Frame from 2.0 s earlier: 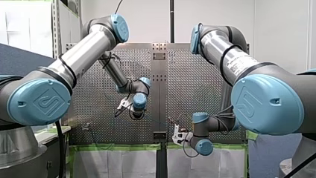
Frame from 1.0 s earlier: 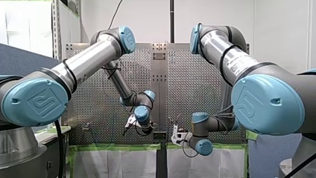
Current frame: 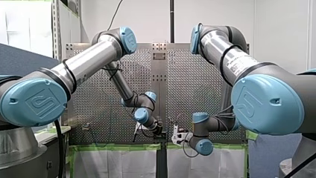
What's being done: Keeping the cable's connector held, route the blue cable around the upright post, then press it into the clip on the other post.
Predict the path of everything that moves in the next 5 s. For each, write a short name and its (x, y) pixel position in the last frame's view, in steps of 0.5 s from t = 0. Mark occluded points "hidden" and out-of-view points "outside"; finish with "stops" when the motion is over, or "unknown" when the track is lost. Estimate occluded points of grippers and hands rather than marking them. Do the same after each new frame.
thin blue cable: (135, 122) (135, 122) (136, 122) (136, 121) (137, 120) (138, 119) (138, 118) stops
robot's left gripper: (161, 132) (159, 131) (158, 130) (159, 130) (160, 126) (161, 122) (161, 122) (162, 121) (161, 122) (160, 122) (164, 121)
robot's right gripper: (183, 134) (183, 134) (183, 133) (186, 132) (188, 131) (191, 132) (192, 131) (194, 131) (197, 129) (199, 127) (200, 127)

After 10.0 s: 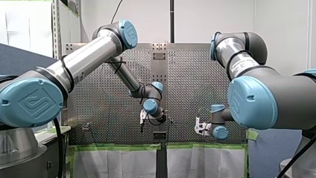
robot's left gripper: (165, 119) (165, 118) (168, 119) (169, 122) (169, 122) (169, 122) (168, 122) (168, 122) (165, 120) (162, 111) (158, 102)

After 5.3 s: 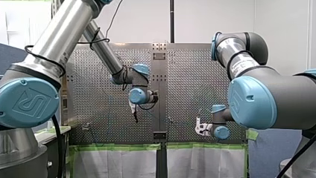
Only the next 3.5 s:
robot's left gripper: (156, 97) (152, 94) (147, 91) (141, 90) stops

